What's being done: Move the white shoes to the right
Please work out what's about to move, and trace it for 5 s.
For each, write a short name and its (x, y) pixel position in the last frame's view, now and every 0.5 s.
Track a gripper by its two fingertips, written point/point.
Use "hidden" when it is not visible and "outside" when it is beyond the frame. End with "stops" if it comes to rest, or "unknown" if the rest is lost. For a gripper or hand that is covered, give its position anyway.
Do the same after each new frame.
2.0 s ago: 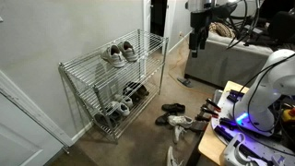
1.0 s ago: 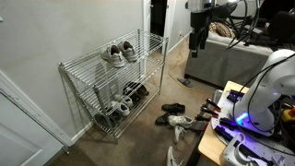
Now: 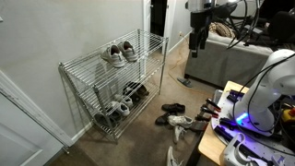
gripper: (202, 49)/(195, 57) (201, 50)/(193, 58) (174, 56)/(161, 61) (157, 50)/(143, 53) (154, 50)/(140, 53) (153, 52)/(139, 55) (153, 52)/(139, 55) (153, 51)/(139, 55) (143, 49)/(129, 52) (133, 49)/(118, 52) (127, 38)/(113, 40)

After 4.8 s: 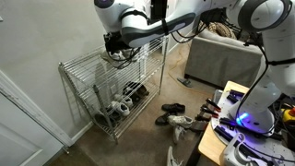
white sneaker: (113, 56) (113, 56) (113, 56) (113, 56) (113, 56) (113, 56) (113, 56) (113, 56) (113, 56) (115, 56) (114, 49)
white sneaker: (128, 51) (128, 51) (128, 51) (128, 51) (128, 51) (128, 51) (127, 51) (126, 51) (125, 51) (126, 51) (128, 44)
gripper: (128, 42)/(114, 44) (127, 37)/(113, 39) (126, 36)/(112, 40) (128, 41)/(117, 47) (129, 48)/(118, 53) (130, 47)/(119, 53) (131, 48)/(121, 55) (129, 52)/(122, 57) (127, 54)/(124, 56) (127, 54)/(125, 55) (129, 45)/(127, 47)

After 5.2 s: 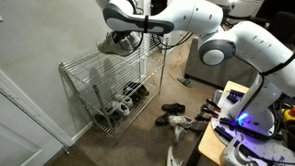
white sneaker: (114, 45) (124, 39) (137, 33) (147, 38) (153, 48) (157, 47) (159, 37) (148, 37) (137, 36) (129, 36) (128, 34)
white sneaker: (128, 40) (137, 33) (146, 29) (154, 34) (159, 43) (162, 42) (164, 32) (155, 33) (146, 33) (140, 33) (139, 31)
gripper: (129, 40)/(126, 42) (138, 31)/(136, 34) (151, 19)/(149, 22) (160, 18)/(159, 21) (161, 30)/(161, 33) (165, 28)/(164, 32) (167, 21)/(166, 24) (159, 37)/(158, 39) (146, 36)/(144, 38) (141, 33)/(139, 34) (140, 33)/(138, 34)

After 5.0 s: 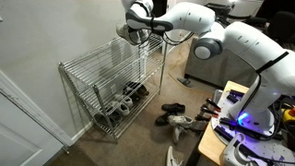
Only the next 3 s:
white sneaker: (128, 34) (136, 38) (144, 38) (145, 39) stops
white sneaker: (139, 31) (146, 35) (154, 36) (155, 37) (156, 38) stops
gripper: (140, 33)/(138, 34) (147, 38)/(145, 38) (156, 36)/(154, 36) (157, 37)/(155, 38) (159, 37)/(153, 40) (159, 33)/(149, 36) (157, 28)/(147, 29)

